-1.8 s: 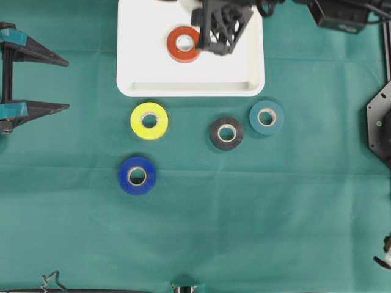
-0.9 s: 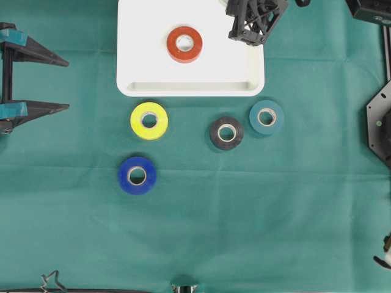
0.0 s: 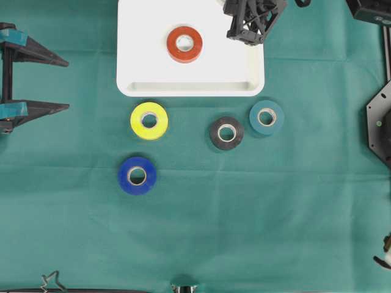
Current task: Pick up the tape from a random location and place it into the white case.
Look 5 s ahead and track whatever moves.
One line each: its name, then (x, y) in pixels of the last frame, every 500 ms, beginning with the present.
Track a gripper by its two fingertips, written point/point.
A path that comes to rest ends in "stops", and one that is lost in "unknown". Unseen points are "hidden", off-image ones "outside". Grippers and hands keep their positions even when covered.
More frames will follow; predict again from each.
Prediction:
white tape roll: (234, 0) (235, 0) (227, 34) (228, 38) (229, 38) (229, 38) (229, 38) hidden hidden (229, 38) (229, 38)
robot's right gripper: (221, 9)/outside (221, 15)/outside (212, 52)/(217, 37) (215, 55)/(220, 41) (211, 64)/(224, 31) (219, 34)/outside (231, 14)/outside (215, 63)/(227, 17) (210, 90)/(218, 42) (237, 89)/(245, 40) (281, 92)/(287, 42)

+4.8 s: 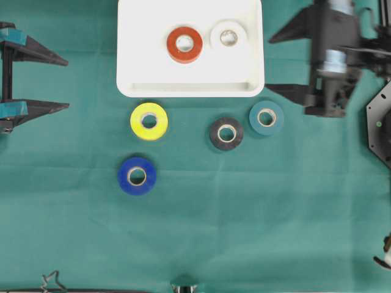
robot's left gripper: (68, 62)/(68, 110) (67, 64)/(67, 111) (67, 65)/(67, 111) (68, 71)/(66, 118) (68, 84)/(63, 131) (79, 90)/(73, 136) (119, 98)/(113, 145) (151, 101)/(146, 148) (138, 100)/(142, 146) (142, 96)/(148, 143) (141, 96)/(147, 143)
robot's right gripper: (266, 88)/(273, 37) (298, 106)/(303, 61) (303, 113)/(308, 71) stops

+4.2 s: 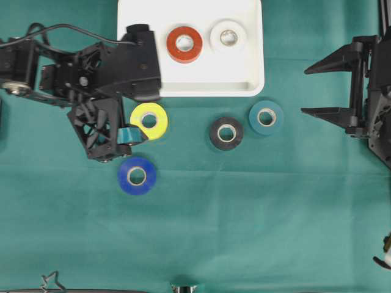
robot's left gripper: (140, 97)/(146, 143) (141, 96)/(147, 143) (141, 96)/(148, 142) (142, 100)/(151, 144) (143, 117)/(152, 156) (148, 124)/(157, 160) (146, 123)/(155, 158) (147, 124)/(156, 158) (149, 137)/(152, 146) stops

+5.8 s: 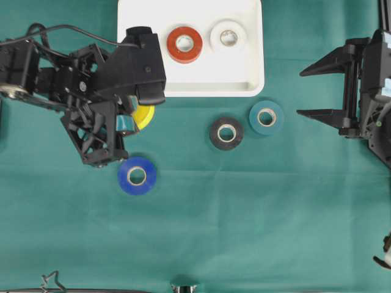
yellow tape roll: (133, 110) (131, 108) (128, 106) (126, 103) (125, 83) (117, 20) (120, 7) (153, 7) (162, 5) stops
robot's left gripper: (131, 116)/(133, 128) (126, 111)/(128, 123) (125, 111)/(127, 123) (125, 111)/(127, 123) (126, 91)/(129, 103) (116, 19)/(121, 31) (124, 18)/(129, 30) (162, 14)/(167, 26) stops

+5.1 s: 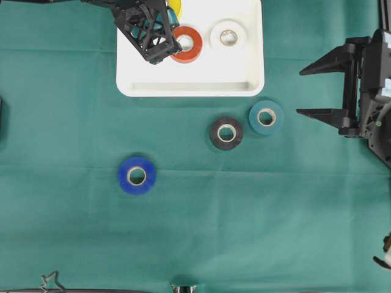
yellow tape roll: (160, 5) (158, 9) (156, 26) (152, 37) (150, 40) (149, 41) stops
robot's left gripper: (165, 14)/(169, 25) (163, 17)/(168, 28) (160, 37)/(164, 47) (155, 44)/(159, 53) (156, 44)/(160, 53) (150, 31)/(165, 66) (145, 21)/(162, 58) (144, 1)/(163, 44) (153, 25)/(168, 69) (176, 77)/(180, 124) (161, 75)/(165, 121)

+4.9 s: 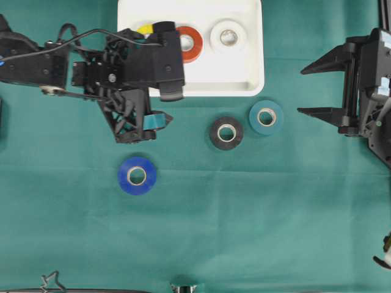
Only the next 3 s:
robot's left gripper: (164, 75)/(169, 121) (142, 68)/(146, 115) (100, 60)/(102, 108) (81, 58)/(82, 107) stops
robot's right gripper: (299, 112)/(304, 70) (306, 107)/(312, 64) (314, 103)/(320, 59) (316, 102)/(322, 58) (316, 102)/(323, 58) (322, 98)/(329, 51) (325, 94)/(331, 46)

